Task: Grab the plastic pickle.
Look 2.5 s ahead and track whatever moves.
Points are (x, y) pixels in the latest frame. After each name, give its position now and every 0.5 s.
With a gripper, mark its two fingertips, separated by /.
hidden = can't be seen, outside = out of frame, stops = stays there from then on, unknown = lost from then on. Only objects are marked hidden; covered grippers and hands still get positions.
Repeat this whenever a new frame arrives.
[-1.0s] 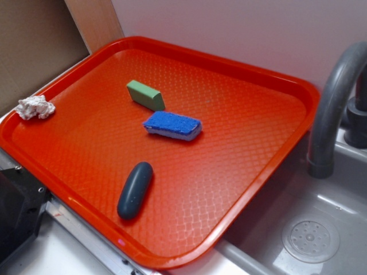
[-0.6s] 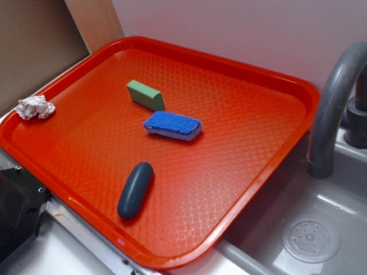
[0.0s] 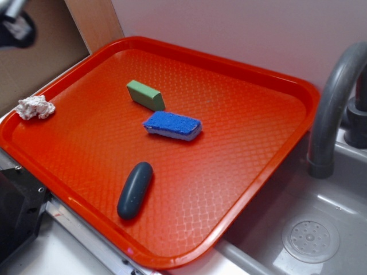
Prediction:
dark green plastic pickle: (135, 190) (135, 190) (135, 190) (139, 192) (130, 173) (100, 124)
robot's right gripper: outside/(29, 42) (55, 91)/(100, 96) (100, 147)/(141, 164) (128, 187)/(167, 211) (134, 192)/(162, 210) (101, 129)/(127, 145)

